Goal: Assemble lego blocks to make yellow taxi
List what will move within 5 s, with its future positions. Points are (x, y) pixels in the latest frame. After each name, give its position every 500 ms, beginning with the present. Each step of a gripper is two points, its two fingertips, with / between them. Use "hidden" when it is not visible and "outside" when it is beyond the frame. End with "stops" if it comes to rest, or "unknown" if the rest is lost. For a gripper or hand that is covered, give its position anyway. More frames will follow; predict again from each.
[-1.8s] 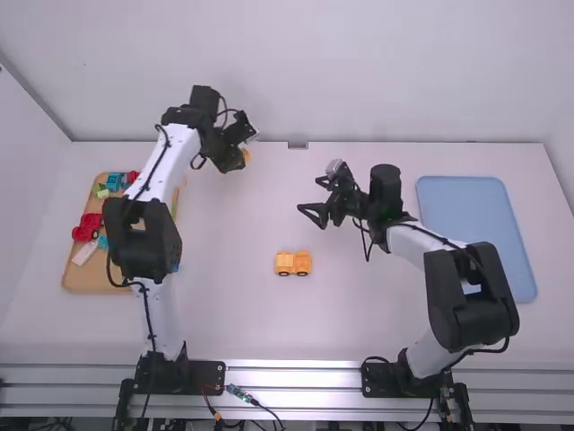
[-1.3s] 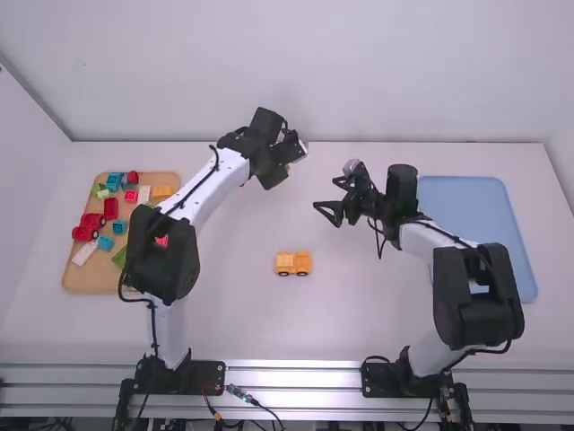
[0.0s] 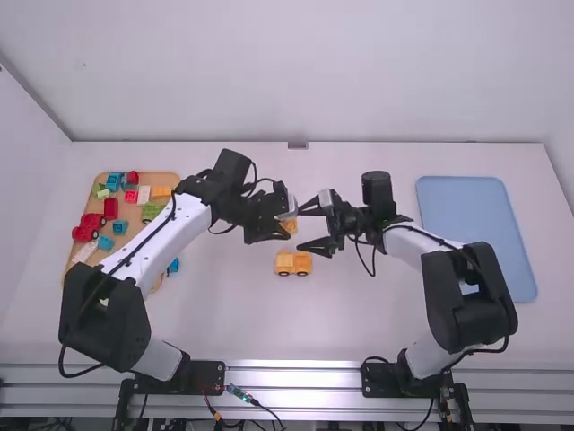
yellow lego block: (289, 226) (289, 226) (290, 228) (295, 225) (297, 220) (299, 216) (301, 214) stops
robot's left gripper: (288, 225)/(289, 234) (288, 227)/(290, 236) (288, 228)/(290, 236) (294, 227)/(295, 237) (304, 224)/(304, 234) (302, 217)/(302, 226) (303, 211)/(303, 221) (304, 211)/(304, 221) (305, 213)/(305, 223) (305, 211)/(306, 220) (305, 206)/(306, 225)
robot's right gripper: (298, 246)/(294, 214) (298, 243)/(293, 211) (299, 244)/(294, 211) (298, 243)/(294, 212) (301, 234)/(297, 205) (305, 226)/(304, 199) (306, 223)/(305, 200) (306, 223)/(305, 200) (306, 222)/(305, 203) stops

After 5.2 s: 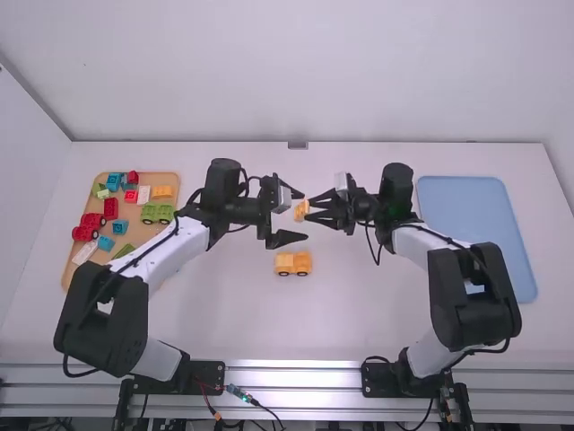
yellow lego block: (302, 210) (325, 198) (337, 224) (353, 256) (355, 264) (353, 262) stops
robot's left gripper: (304, 197)/(307, 235) (274, 184)/(286, 218) (245, 180)/(268, 207) (241, 173)/(265, 202) stops
robot's right gripper: (306, 216)/(305, 206) (325, 199)/(327, 192) (332, 220)/(339, 218) (347, 249)/(355, 248) (350, 262)/(359, 261) (345, 258)/(360, 258) (342, 258)/(369, 255) (337, 248)/(371, 246) (344, 258)/(376, 260) (345, 264)/(376, 267) (341, 266)/(367, 267)

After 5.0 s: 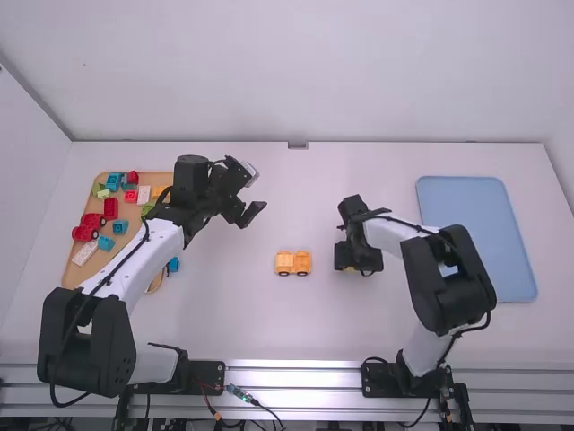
robot's left gripper: (240, 177)/(265, 204) (240, 177)/(265, 204) (240, 177)/(265, 204) (240, 177)/(265, 204) (240, 177)/(265, 204) (240, 177)/(265, 204) (240, 177)/(264, 205) (254, 203)/(265, 238) (278, 227)/(278, 264) (287, 240)/(286, 276) (291, 245)/(290, 279)
robot's right gripper: (341, 266)/(367, 267) (349, 263)/(358, 264) (345, 256)/(351, 263) (347, 254)/(348, 265) (342, 243)/(347, 276) (349, 222)/(366, 253) (347, 198)/(384, 202) (336, 227)/(363, 207) (354, 219)/(381, 194) (347, 257)/(364, 226) (350, 263)/(364, 232)

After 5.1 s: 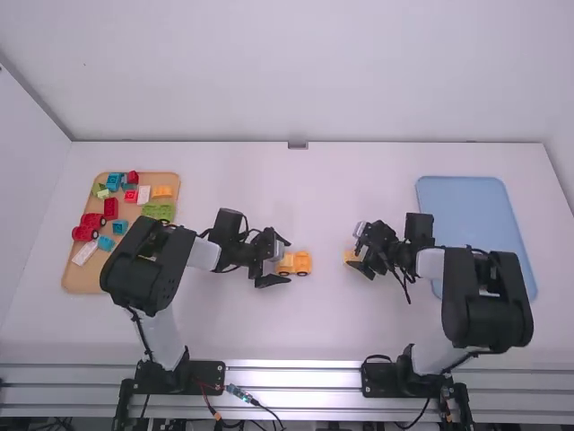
yellow lego block: (352, 258) (350, 258) (351, 258) (352, 258) (352, 258) (352, 258) (352, 256) (352, 255) (351, 254) (347, 252) (331, 250)
robot's right gripper: (348, 261)/(361, 231) (343, 265)/(349, 232) (348, 272)/(352, 239) (345, 274)/(345, 241) (350, 267)/(347, 237) (348, 265)/(348, 243) (347, 262)/(348, 247) (347, 261)/(348, 250) (348, 259)/(348, 250) (345, 254)/(346, 246) (319, 249)/(318, 240)

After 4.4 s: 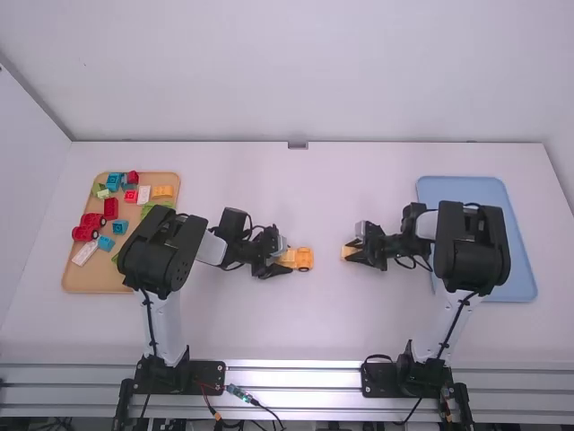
yellow lego block: (350, 252) (334, 250) (318, 248) (301, 245) (301, 243) (303, 251) (304, 253) (305, 256) stops
robot's right gripper: (346, 257)/(346, 248) (324, 248)/(322, 239) (308, 247)/(307, 238) (299, 251)/(298, 242) (297, 248)/(297, 239) (300, 255)/(299, 246) (301, 256)/(301, 247) (302, 261)/(302, 252) stops

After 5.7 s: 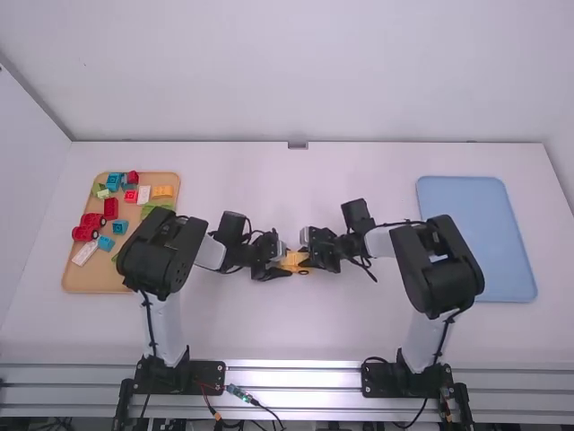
robot's right gripper: (299, 263)/(299, 254) (299, 263)/(299, 253) (299, 273)/(298, 240) (308, 252)/(307, 239) (296, 254)/(296, 254) (296, 254)/(296, 254) (295, 256)/(295, 256) (295, 256)/(295, 256) (312, 240)/(312, 240) (319, 230)/(321, 215) (318, 239)/(326, 205)

